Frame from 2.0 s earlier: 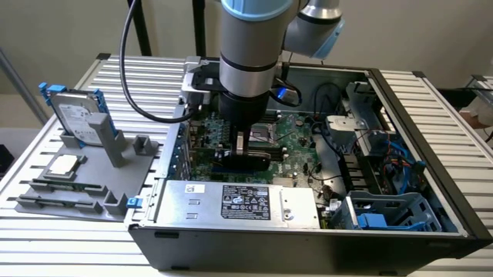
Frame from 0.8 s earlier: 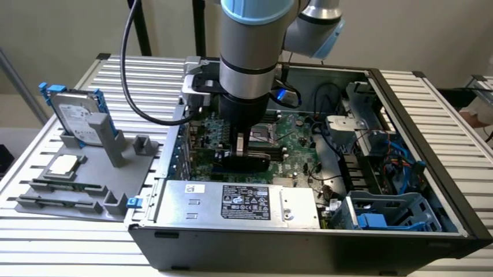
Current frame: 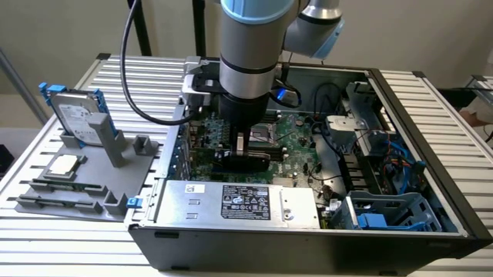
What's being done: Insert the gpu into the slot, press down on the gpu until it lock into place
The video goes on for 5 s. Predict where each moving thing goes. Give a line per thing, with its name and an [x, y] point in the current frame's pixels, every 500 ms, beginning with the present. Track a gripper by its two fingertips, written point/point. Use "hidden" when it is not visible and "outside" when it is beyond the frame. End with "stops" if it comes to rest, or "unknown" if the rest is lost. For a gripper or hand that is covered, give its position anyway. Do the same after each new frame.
gripper: [236, 151]/[236, 160] [236, 146]/[236, 156] [236, 141]/[236, 149] [235, 144]/[235, 144] stops

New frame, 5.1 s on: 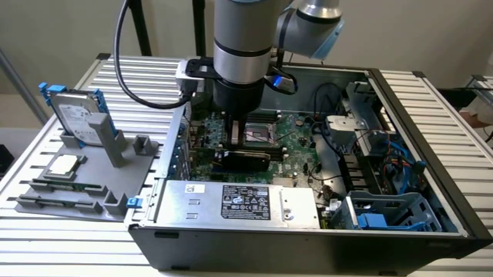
gripper: [232, 146]/[232, 147] [232, 147]/[232, 148] [232, 148]/[232, 148] [232, 149]/[232, 149] [232, 148]/[232, 148] [231, 143]/[231, 143] [230, 141]/[230, 141] [224, 140]/[224, 140] [216, 139]/[216, 140] [213, 139]/[213, 139] [208, 139]/[208, 139]

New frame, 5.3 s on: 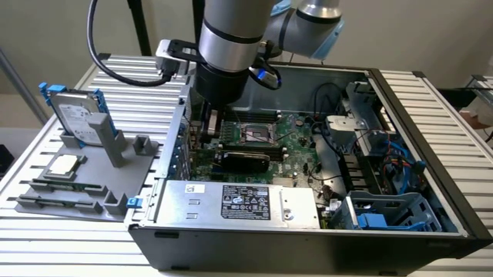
gripper: [205, 139]/[205, 139] [199, 139]/[199, 139] [194, 138]/[194, 138] stops

